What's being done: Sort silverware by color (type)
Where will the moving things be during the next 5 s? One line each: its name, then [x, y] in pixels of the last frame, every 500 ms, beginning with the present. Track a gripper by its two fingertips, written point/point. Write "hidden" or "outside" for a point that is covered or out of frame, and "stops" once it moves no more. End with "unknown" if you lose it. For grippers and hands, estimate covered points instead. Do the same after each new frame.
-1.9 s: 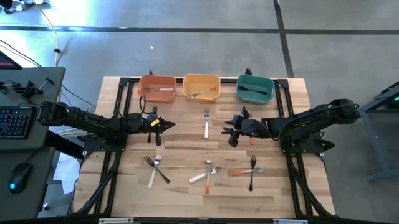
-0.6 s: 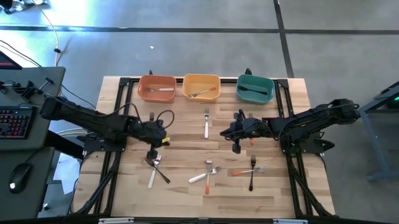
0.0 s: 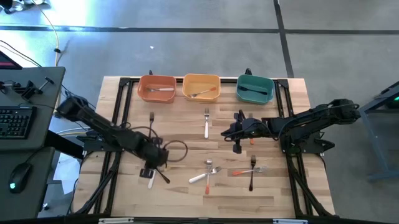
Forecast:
black fork: [156, 169] [156, 169] [156, 169] [156, 169] [156, 169] [156, 169] [156, 169] [157, 170] [158, 169] [167, 154] [186, 128]
robot's left gripper: [159, 160]/[158, 166] [151, 165]/[150, 172] [150, 158]/[148, 164] [151, 155]/[149, 163] [150, 156]/[148, 164] [151, 155]/[148, 163] [150, 156]/[146, 163] [147, 159]/[147, 161] [145, 159]/[145, 159] [165, 157]/[165, 157] [190, 132]/[190, 132]
robot's right gripper: [221, 134]/[221, 134] [221, 134]/[221, 134] [221, 135]/[221, 134] [222, 135]/[222, 135] [222, 135]/[222, 135] [222, 135]/[222, 135] [222, 135]/[222, 135] [222, 135]/[222, 135] [222, 135]/[222, 135] [220, 134]/[220, 134] [208, 130]/[208, 127]

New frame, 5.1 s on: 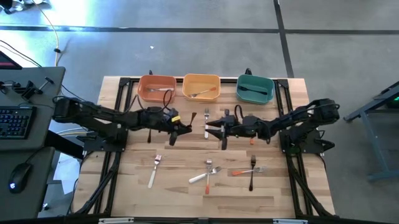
black fork: [190, 123] [193, 122] [196, 121] [198, 121] [210, 117] [234, 104] [250, 93] [252, 95] stops
robot's left gripper: [192, 131]/[192, 131] [198, 129]/[198, 129] [199, 128]/[199, 128] [201, 126]/[201, 127] [200, 126]/[200, 129] [201, 125]/[201, 130] [201, 127]/[200, 131] [201, 126]/[200, 131] [200, 125]/[200, 129] [196, 111]/[198, 115] [192, 109]/[194, 112]
robot's right gripper: [206, 129]/[206, 124] [197, 122]/[198, 117] [195, 121]/[195, 120] [195, 121]/[195, 121] [201, 116]/[201, 116] [236, 97]/[236, 97] [259, 89]/[259, 89] [259, 91]/[259, 91] [255, 90]/[258, 86] [251, 93]/[251, 93] [240, 104]/[240, 104]

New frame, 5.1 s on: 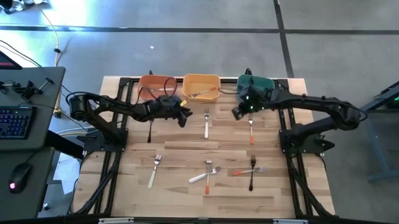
orange-handled fork: [249, 171] [249, 171] [249, 171] [249, 171] [249, 172] [246, 166] [235, 134] [221, 112] [206, 91] [201, 86] [203, 89]
robot's left gripper: [190, 110]/[192, 113] [189, 117]/[191, 120] [189, 124]/[190, 128] [189, 124]/[190, 128] [188, 124]/[190, 128] [186, 126]/[188, 129] [189, 126]/[190, 129] [187, 117]/[187, 117] [179, 120]/[179, 120] [174, 118]/[174, 118] [173, 118]/[173, 118]
robot's right gripper: [238, 109]/[238, 109] [240, 137]/[241, 136] [248, 174]/[249, 168] [247, 175]/[248, 169] [246, 174]/[247, 172] [243, 173]/[243, 173] [237, 137]/[237, 137] [215, 97]/[215, 97] [200, 83]/[200, 83] [201, 89]/[201, 89] [200, 91]/[203, 88]

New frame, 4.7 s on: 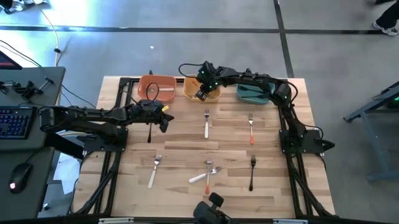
white-handled fork: [205, 175] [205, 175] [205, 175] [205, 175] [205, 175] [205, 175] [202, 176] [189, 163] [180, 141] [178, 119] [178, 119]
orange-handled fork: [208, 177] [208, 177] [208, 177] [208, 177] [208, 177] [208, 177] [204, 176] [199, 173] stops
robot's left gripper: [174, 118]/[174, 118] [174, 118]/[174, 118] [177, 123]/[177, 123] [184, 150]/[184, 150] [191, 165]/[192, 170] [202, 173]/[205, 179] [199, 178]/[200, 179] [186, 167]/[186, 168] [173, 127]/[174, 127] [169, 102]/[169, 102] [176, 117]/[178, 119]
robot's right gripper: [201, 91]/[202, 90] [200, 86]/[202, 84] [214, 92]/[214, 91] [233, 102]/[233, 102] [237, 100]/[237, 100] [237, 107]/[237, 107] stops

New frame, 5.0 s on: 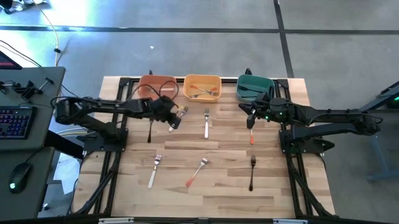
white-handled fork: [178, 119] [178, 119] [176, 122] [174, 124] [173, 124] [172, 124] [171, 124] [172, 123] [164, 111] [157, 92] [158, 89]
robot's left gripper: [176, 117]/[178, 119] [177, 119]/[181, 121] [181, 126]/[181, 126] [169, 114]/[170, 114] [170, 121]/[175, 122] [169, 121]/[172, 122] [169, 123]/[171, 124] [176, 125]/[176, 125] [171, 113]/[171, 113] [157, 86]/[157, 86] [158, 88]/[158, 88]

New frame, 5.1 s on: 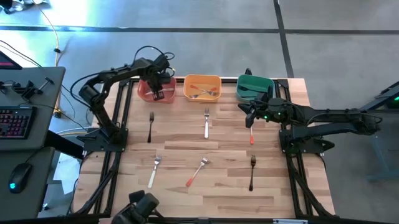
orange-handled fork: [251, 129] [251, 129] [251, 129] [251, 129] [251, 128] [252, 127] [236, 112] [214, 86] [208, 88] [206, 91] [206, 92]
robot's left gripper: [158, 90]/[158, 90] [161, 90]/[161, 91] [173, 95]/[173, 95] [182, 117]/[182, 117] [184, 121]/[184, 121] [184, 122]/[184, 122] [182, 124]/[182, 124] [182, 126]/[182, 126] [182, 125]/[182, 125] [182, 124]/[182, 124] [182, 119]/[182, 119]
robot's right gripper: [239, 105]/[239, 105] [239, 104]/[239, 104] [241, 107]/[241, 107] [251, 121]/[254, 120] [251, 124]/[256, 123] [250, 124]/[251, 124] [234, 112]/[234, 112] [214, 86]/[214, 86] [204, 88]/[204, 88] [202, 90]/[204, 88] [194, 74]/[194, 74]

